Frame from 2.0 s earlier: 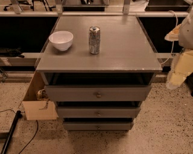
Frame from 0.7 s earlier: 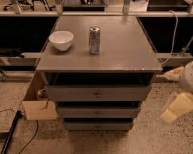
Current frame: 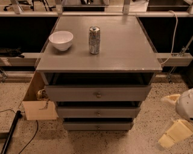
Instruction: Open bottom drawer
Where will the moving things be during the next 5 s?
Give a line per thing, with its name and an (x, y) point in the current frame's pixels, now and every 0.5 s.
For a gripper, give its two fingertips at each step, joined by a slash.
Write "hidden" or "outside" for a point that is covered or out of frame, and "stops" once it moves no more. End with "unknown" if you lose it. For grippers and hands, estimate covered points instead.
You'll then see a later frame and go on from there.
robot gripper with yellow fingers: (159, 147)/(161, 100) (150, 147)/(156, 104) (144, 147)/(153, 109) (135, 149)/(149, 116) (128, 148)/(145, 120) (124, 147)/(141, 122) (122, 147)/(140, 124) (115, 145)/(132, 124) (111, 143)/(128, 124) (109, 142)/(125, 124) (106, 140)/(121, 123)

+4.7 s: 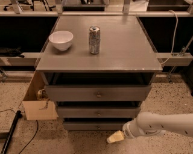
robot gripper with yellow fingers: (108, 141)/(124, 124) (105, 139)/(120, 123) (104, 137)/(118, 120) (103, 137)/(117, 118) (102, 141)/(118, 121) (104, 143)/(120, 123) (105, 144)/(120, 124) (105, 143)/(120, 124) (103, 143)/(119, 123) (103, 140)/(118, 121) (102, 141)/(116, 121)

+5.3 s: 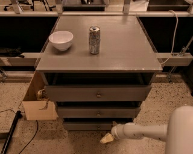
robot gripper with yellow fingers: (101, 142)/(114, 122) (102, 140)/(115, 120) (102, 137)/(116, 119) (103, 136)/(116, 118) (102, 135)/(116, 118) (104, 137)/(118, 120) (103, 138)/(117, 122) (101, 135)/(115, 119) (100, 133)/(114, 119) (100, 131)/(114, 118) (100, 130)/(113, 118)

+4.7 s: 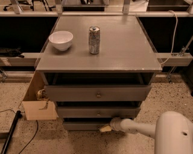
robot gripper with yellow fingers: (100, 130)/(113, 118) (100, 130)/(113, 118) (100, 130)/(113, 118) (100, 133)/(113, 118) (100, 135)/(113, 119) (99, 134)/(112, 119) (99, 134)/(112, 119) (101, 131)/(112, 120) (104, 127)/(109, 122) (104, 127)/(109, 122) (106, 129)/(110, 123)

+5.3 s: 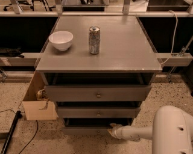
robot gripper with yellow fingers: (107, 130)/(110, 125) (107, 130)/(110, 125) (104, 135)/(113, 123) (102, 139)/(116, 120) (102, 138)/(116, 120) (103, 134)/(113, 121) (105, 130)/(110, 123) (106, 131)/(109, 125) (106, 132)/(109, 126) (106, 133)/(109, 128) (105, 136)/(110, 127)

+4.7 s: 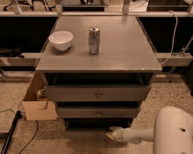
robot gripper with yellow fingers: (106, 134)/(109, 128) (104, 136)/(111, 127) (101, 139)/(112, 125) (100, 139)/(111, 124) (103, 138)/(110, 128) (103, 139)/(109, 129) (103, 139)/(109, 130) (103, 139)/(109, 130) (101, 142)/(112, 127) (101, 142)/(113, 127) (103, 142)/(111, 130)

